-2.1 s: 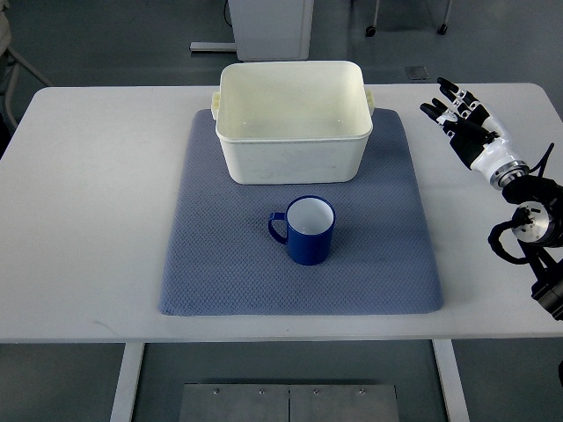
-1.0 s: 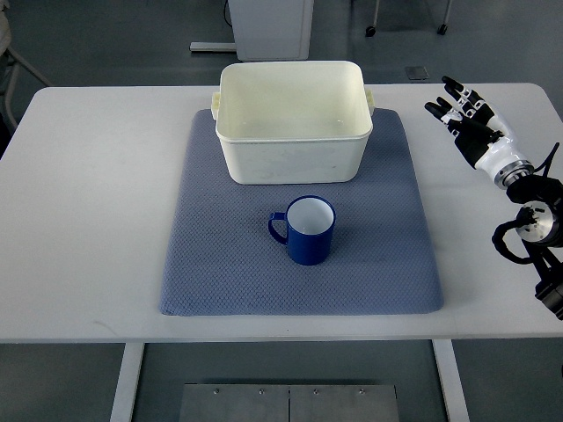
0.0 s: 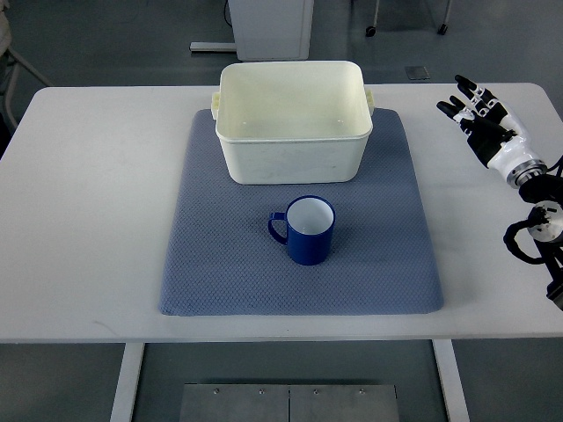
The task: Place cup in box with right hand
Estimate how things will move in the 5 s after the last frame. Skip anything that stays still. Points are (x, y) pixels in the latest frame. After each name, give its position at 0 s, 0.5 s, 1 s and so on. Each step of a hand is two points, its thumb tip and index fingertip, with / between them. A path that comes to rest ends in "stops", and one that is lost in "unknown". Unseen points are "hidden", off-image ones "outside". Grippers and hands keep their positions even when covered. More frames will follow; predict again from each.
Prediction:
right robot hand: (438, 104)/(457, 76) (432, 84)/(449, 48) (427, 65)/(442, 20) (380, 119)/(378, 58) (334, 172)/(313, 97) (313, 209)/(293, 136) (312, 224)/(299, 156) (307, 235)/(295, 168) (299, 241)/(290, 176) (298, 249)/(288, 186) (300, 256)/(290, 197)

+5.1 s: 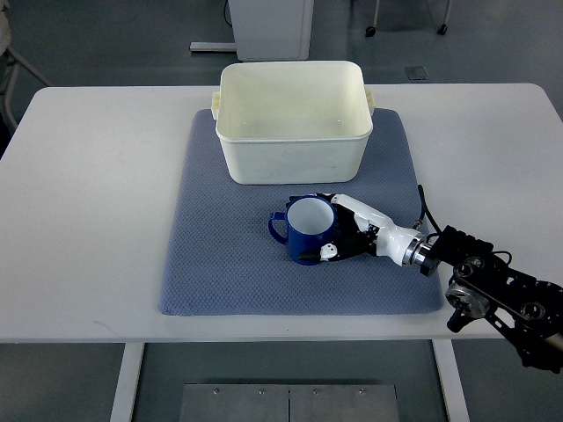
blue mug: (308, 230) (327, 198) (346, 166) (352, 135) (339, 106) (325, 77) (314, 80) (310, 91) (310, 105) (311, 127) (311, 131)
right robot hand: (300, 257)/(290, 199) (318, 224)/(318, 164) (336, 191)/(346, 129) (341, 158)/(357, 97) (325, 125)/(344, 69) (309, 93)/(331, 42) (296, 93)/(319, 46) (293, 105)/(315, 59) (299, 102)/(316, 52) (310, 95)/(317, 40) (374, 88)/(388, 42)

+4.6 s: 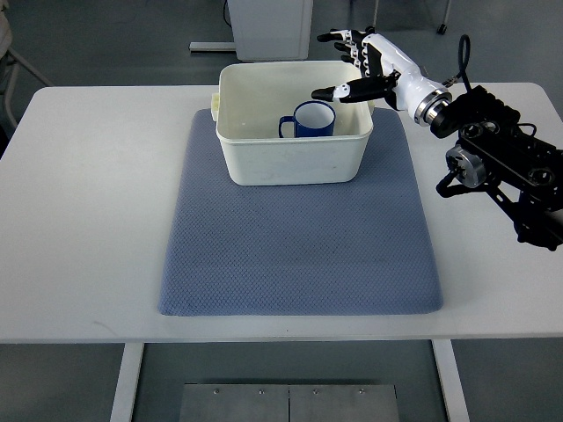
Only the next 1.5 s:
right robot hand: (312, 94)/(318, 38) (387, 86)/(404, 43) (413, 89)/(433, 60) (420, 98)/(441, 79)

